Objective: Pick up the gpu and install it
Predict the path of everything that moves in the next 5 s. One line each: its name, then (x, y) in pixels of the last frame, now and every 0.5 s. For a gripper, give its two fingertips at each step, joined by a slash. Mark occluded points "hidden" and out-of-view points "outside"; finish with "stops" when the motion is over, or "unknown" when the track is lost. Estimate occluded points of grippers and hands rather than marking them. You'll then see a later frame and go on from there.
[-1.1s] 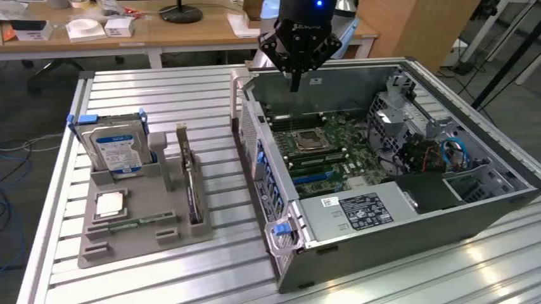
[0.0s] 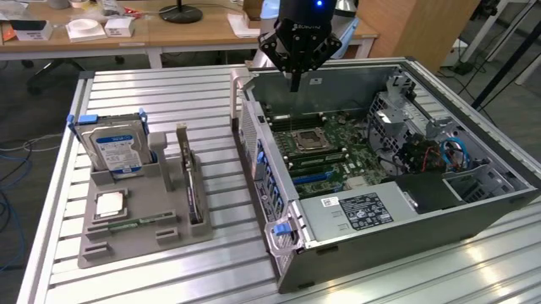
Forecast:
gripper: (291, 89)/(291, 89) (289, 89)/(288, 89) (277, 92)/(277, 92) (264, 96)/(264, 96) (251, 98)/(251, 98) (237, 100)/(237, 100) (224, 103)/(223, 103) (210, 105)/(209, 105) (195, 107)/(195, 107) (181, 109)/(180, 109) (177, 109)/(177, 109)

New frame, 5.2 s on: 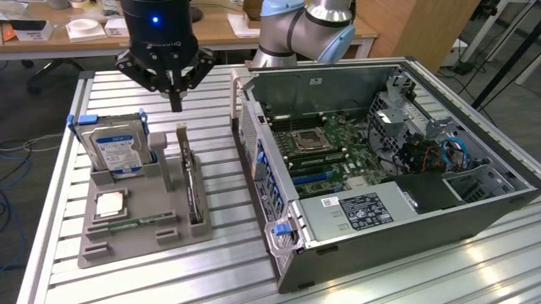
gripper: (177, 109)/(177, 109) (176, 109)/(176, 109) (175, 109)/(174, 110) (174, 110)/(173, 110) (174, 110)/(173, 110) (179, 109)/(168, 110) (186, 108)/(161, 110) (187, 116)/(161, 117) (189, 129)/(163, 131) (191, 138)/(165, 141) (193, 144)/(167, 146)

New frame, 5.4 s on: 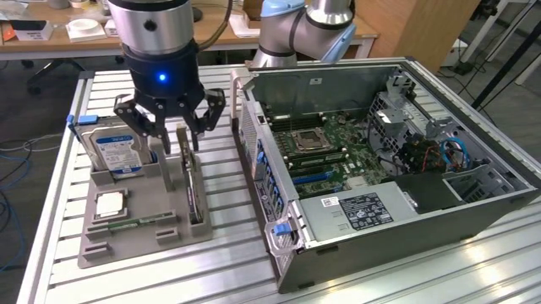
gripper: (195, 148)/(169, 151) (195, 153)/(170, 156) (196, 157)/(171, 160) (196, 161)/(172, 164) (197, 165)/(173, 168) (197, 169)/(174, 172) (198, 172)/(174, 175) (198, 173)/(174, 175) (198, 175)/(175, 178) (199, 178)/(176, 180) (199, 180)/(177, 183)

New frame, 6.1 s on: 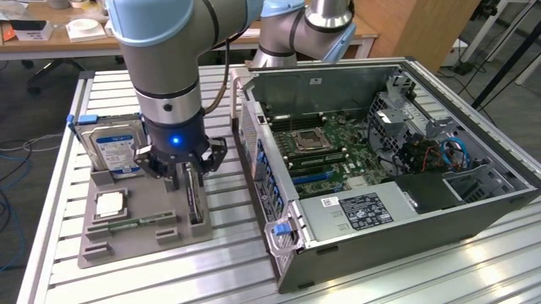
graphics card: (190, 179) (190, 179) (190, 179) (190, 179) (190, 179) (189, 179) (188, 180) (188, 180) (187, 177) (186, 172) (185, 168)
gripper: (200, 184)/(178, 187) (200, 185)/(178, 188) (200, 185)/(178, 188) (199, 184)/(178, 187) (199, 185)/(178, 187) (199, 185)/(178, 187) (195, 186)/(183, 187) (193, 186)/(184, 187) (192, 180)/(183, 181) (191, 171)/(181, 172) (191, 166)/(180, 167)

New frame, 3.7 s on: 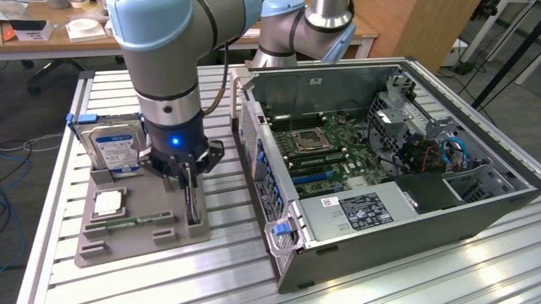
graphics card: (188, 180) (187, 175) (186, 171) (185, 166) (184, 161) (183, 153) (183, 144) (182, 135) (182, 127) (184, 118) (187, 110)
gripper: (193, 184)/(184, 186) (192, 176)/(182, 177) (191, 168)/(181, 169) (191, 166)/(180, 167) (190, 164)/(180, 165) (189, 155)/(178, 156) (187, 145)/(176, 146) (186, 135)/(175, 136) (184, 124)/(173, 124) (183, 111)/(170, 112) (181, 98)/(168, 99)

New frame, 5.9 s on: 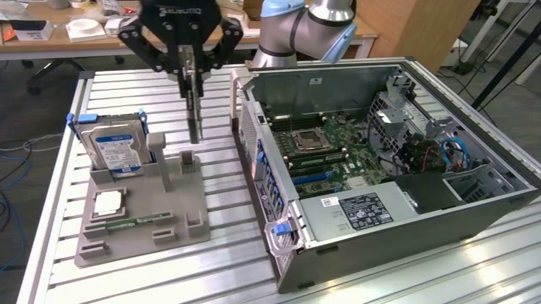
graphics card: (193, 95) (209, 93) (225, 91) (241, 89) (255, 88) (269, 86) (283, 86) (298, 85) (310, 85) (324, 84) (336, 84)
gripper: (200, 94)/(187, 94) (215, 91)/(203, 92) (230, 89)/(218, 90) (244, 87)/(233, 88) (258, 85)/(247, 86) (271, 83)/(261, 84) (285, 81)/(274, 82) (298, 80)/(288, 80) (311, 78)/(301, 78) (324, 77)/(314, 77) (340, 75)/(330, 76)

